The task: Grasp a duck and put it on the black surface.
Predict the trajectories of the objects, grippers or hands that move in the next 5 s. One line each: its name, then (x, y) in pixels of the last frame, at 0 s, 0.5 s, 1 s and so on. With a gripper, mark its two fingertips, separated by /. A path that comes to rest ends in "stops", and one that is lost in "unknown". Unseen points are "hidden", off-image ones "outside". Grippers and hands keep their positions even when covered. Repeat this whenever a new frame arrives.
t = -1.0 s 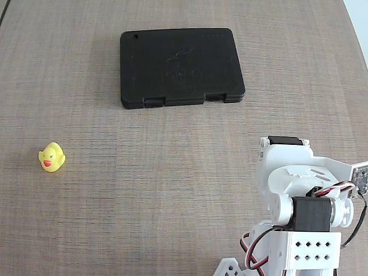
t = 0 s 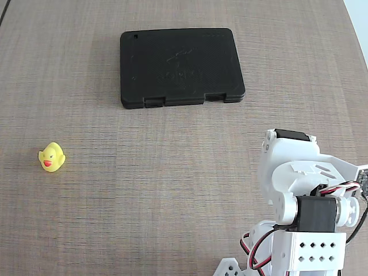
yellow rubber duck: (52, 157) (52, 157) (52, 157) (52, 157) (52, 157) (52, 157) (52, 157) hidden hidden (79, 100) (116, 86)
gripper: (273, 142)/(273, 142) (249, 62)/(249, 62) (112, 132)/(112, 131) (87, 143)/(73, 128) (71, 164)/(53, 148) (66, 160)/(48, 145) (69, 166)/(51, 151) (62, 174)/(52, 166) (60, 171)/(55, 168) (69, 131)/(64, 126) (182, 41)/(181, 35)

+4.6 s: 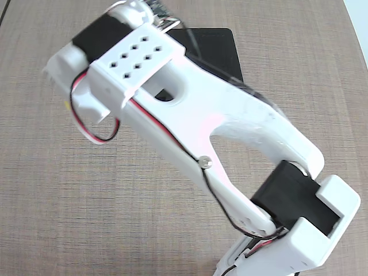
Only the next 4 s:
yellow rubber duck: (79, 100) (125, 82) (171, 64) (179, 57) (178, 54) stops
gripper: (82, 104)/(77, 98) (189, 45)/(187, 40) (185, 69)/(184, 65) (183, 63)/(181, 58) (188, 61)/(182, 34) (239, 11)/outside (285, 106)/(285, 106) (280, 138)/(280, 138) (268, 167)/(268, 167)

